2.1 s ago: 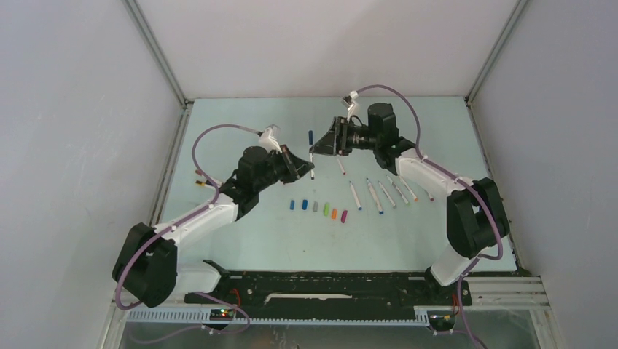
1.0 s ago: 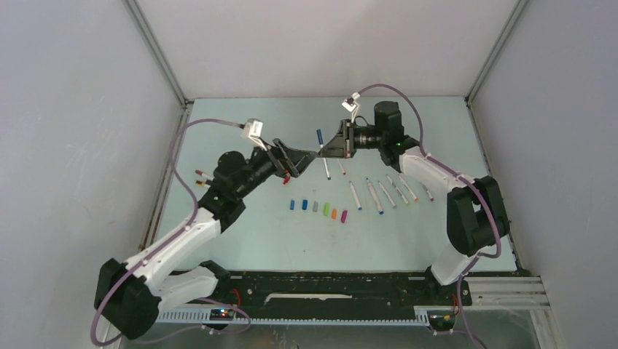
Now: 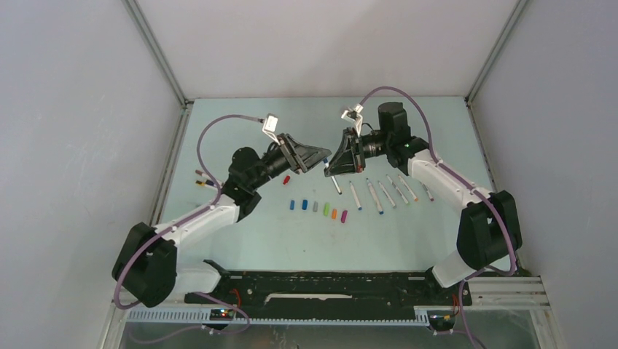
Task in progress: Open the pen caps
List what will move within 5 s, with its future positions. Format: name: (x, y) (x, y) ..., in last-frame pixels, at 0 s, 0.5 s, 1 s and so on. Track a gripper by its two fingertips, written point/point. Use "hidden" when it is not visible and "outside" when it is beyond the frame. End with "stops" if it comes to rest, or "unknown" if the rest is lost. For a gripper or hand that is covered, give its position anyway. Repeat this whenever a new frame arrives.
white pen body with blue tip: (332, 174) (332, 174) (326, 178) (339, 161) (352, 154) (352, 160) (350, 163) stops
dark blue pen cap: (323, 157) (323, 157) (288, 123) (278, 139) (286, 172) (288, 178) (292, 177) (296, 175) (295, 177) stops
robot's left gripper: (325, 149)/(330, 150) (329, 149)/(329, 149) (274, 97)/(274, 97) (279, 130)/(280, 129) (287, 168)/(287, 168) (293, 174)/(293, 174) (297, 174)/(297, 174) (299, 173)/(300, 173) (296, 175)/(298, 175) (292, 177)/(298, 177) (280, 162)/(289, 162)
robot's right gripper: (324, 172)/(324, 172) (323, 172)/(323, 172) (315, 185)/(315, 185) (339, 160)/(339, 160) (350, 153)/(350, 153) (349, 161)/(350, 161) (349, 160)/(353, 159) (357, 159)/(362, 154) (362, 167)/(366, 162) stops

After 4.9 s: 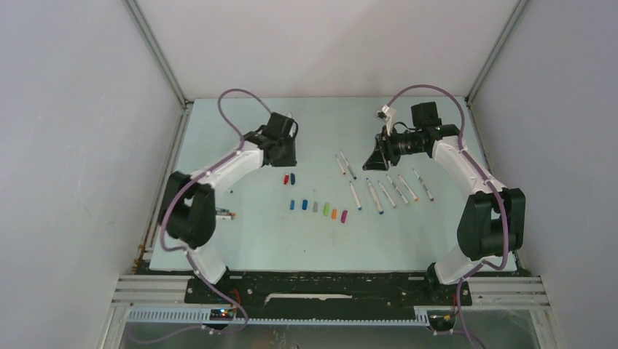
white marker body with brown tip: hidden hidden (211, 178) (211, 178) (211, 178) (213, 179) (222, 176) (239, 172) (238, 173) (242, 180) (259, 196)
robot's left gripper: (287, 164)/(294, 164) (231, 185)/(254, 174) (205, 186)/(219, 170) (199, 169)/(206, 160) (201, 176)/(207, 170) (205, 176)/(208, 174) (219, 168)/(221, 166) (235, 169)/(239, 166) (236, 171)/(237, 170) (241, 177)/(242, 176) (259, 192)/(260, 192)
robot's right gripper: (363, 167)/(368, 161) (364, 170)/(368, 164) (364, 174)/(367, 168) (364, 173)/(367, 167) (365, 174)/(368, 168) (365, 173)/(368, 167) (367, 172)/(370, 166) (368, 171)/(371, 166) (368, 171)/(372, 165) (365, 175)/(367, 169) (361, 180)/(362, 173)

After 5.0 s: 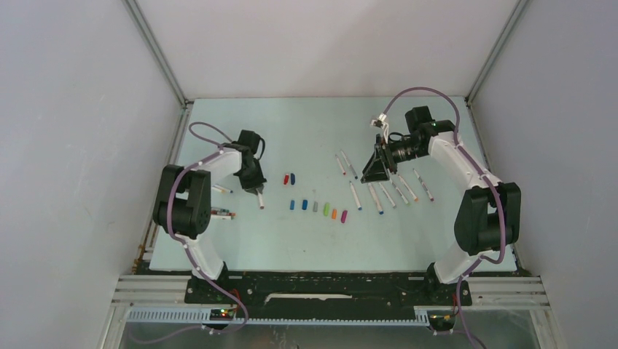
white marker body with brown tip: (260, 197) (263, 195) (263, 196) (274, 177) (307, 150) (329, 142) (337, 144) (337, 154) (337, 164) (336, 165) (331, 165)
brown marker cap: hidden hidden hidden (279, 144) (302, 131) (325, 121) (335, 122) (335, 133) (333, 145) (332, 145) (326, 146)
robot's left gripper: (259, 192)/(260, 192) (260, 192)/(264, 191) (262, 191)/(262, 191) (269, 175)/(269, 175) (310, 144)/(310, 144) (334, 139)/(334, 139) (338, 140)/(338, 140) (324, 137)/(336, 141) (327, 134)/(336, 136) (336, 137)/(337, 137) (331, 137)/(332, 138)
robot's right gripper: (361, 180)/(362, 173) (362, 179)/(363, 172) (362, 180)/(363, 173) (350, 186)/(350, 178) (334, 164)/(335, 157) (332, 159)/(332, 154) (330, 156)/(330, 156) (331, 166)/(331, 165) (332, 176)/(332, 175) stops

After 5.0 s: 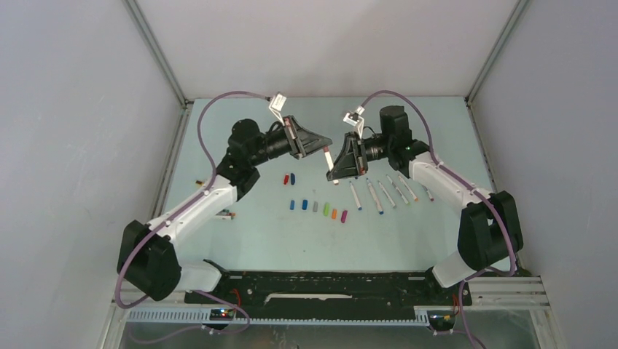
white marker body with brown tip: (330, 165) (320, 168) (321, 182) (325, 177) (329, 175) (332, 172) (332, 172) (334, 169) (331, 177) (344, 163) (361, 152)
brown marker cap: (325, 147) (313, 150) (311, 164) (317, 160) (321, 157) (325, 155) (325, 154) (328, 151) hidden hidden hidden
robot's left gripper: (328, 137)/(329, 137) (305, 119)/(305, 119) (250, 86)/(256, 88) (291, 128)/(300, 131) (320, 144)/(328, 145) (330, 145)/(334, 145) (335, 148)/(337, 148) (338, 144)/(338, 144) (258, 40)/(258, 40) (274, 104)/(275, 104) (278, 145)/(279, 145)
robot's right gripper: (327, 177)/(327, 176) (316, 176)/(316, 175) (319, 193)/(318, 192) (327, 186)/(326, 185) (328, 184)/(328, 183) (329, 183)/(329, 183) (330, 182)/(329, 181) (330, 181)/(330, 181) (324, 196)/(324, 195) (342, 174)/(343, 173) (362, 161)/(363, 160)

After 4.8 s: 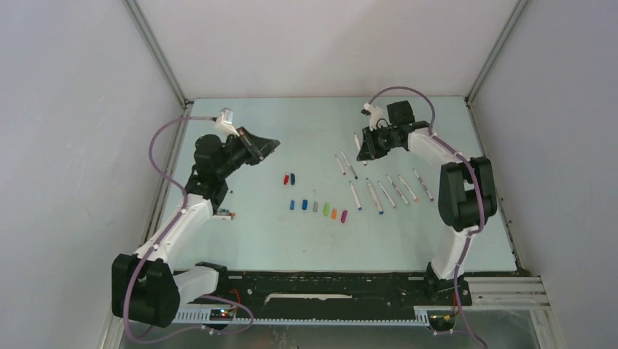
white marker body with brown tip: (360, 149) (363, 158) (361, 160) stops
brown marker cap: hidden hidden (283, 157) (294, 168) (299, 173) (302, 175) stops
robot's left gripper: (277, 141)/(277, 141) (283, 147)/(283, 147) (289, 150)/(289, 150) (298, 165)/(298, 165) (303, 173)/(304, 173) (302, 173)/(304, 172) (300, 178)/(304, 177) (298, 162)/(303, 161) (258, 168)/(275, 163) (221, 194)/(241, 176) (215, 214)/(223, 198)
robot's right gripper: (359, 158)/(360, 158) (363, 168)/(364, 168) (361, 168)/(364, 167) (360, 170)/(366, 168) (363, 169)/(370, 162) stops

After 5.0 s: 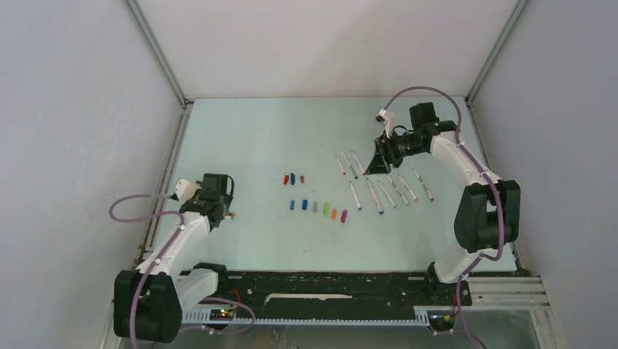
white marker with green cap: (214, 216) (214, 216) (215, 214) (216, 210) (221, 204) (229, 197) (253, 175) (290, 158) (326, 148) (334, 148) (336, 145)
thin pen with orange-red cap: (219, 213) (220, 212) (221, 209) (221, 205) (222, 202) stops
thin pen with green cap: (212, 208) (213, 207) (215, 204) (216, 200) (216, 196) stops
robot's left gripper: (215, 215)/(222, 201) (214, 222)/(217, 214) (216, 217)/(218, 212) (221, 212)/(223, 207) (224, 208)/(224, 208) (226, 210)/(226, 210) (250, 179)/(250, 179) (305, 155)/(305, 155) (330, 154)/(330, 154) (335, 154)/(335, 154) (336, 151)/(336, 151)
robot's right gripper: (367, 172)/(372, 165) (367, 173)/(373, 167) (368, 173)/(374, 167) (369, 172)/(374, 166) (370, 172)/(375, 166) (370, 172)/(375, 166) (360, 178)/(363, 171) (344, 159)/(346, 153) (343, 136)/(340, 133) (332, 148)/(330, 145) (330, 149)/(329, 148)

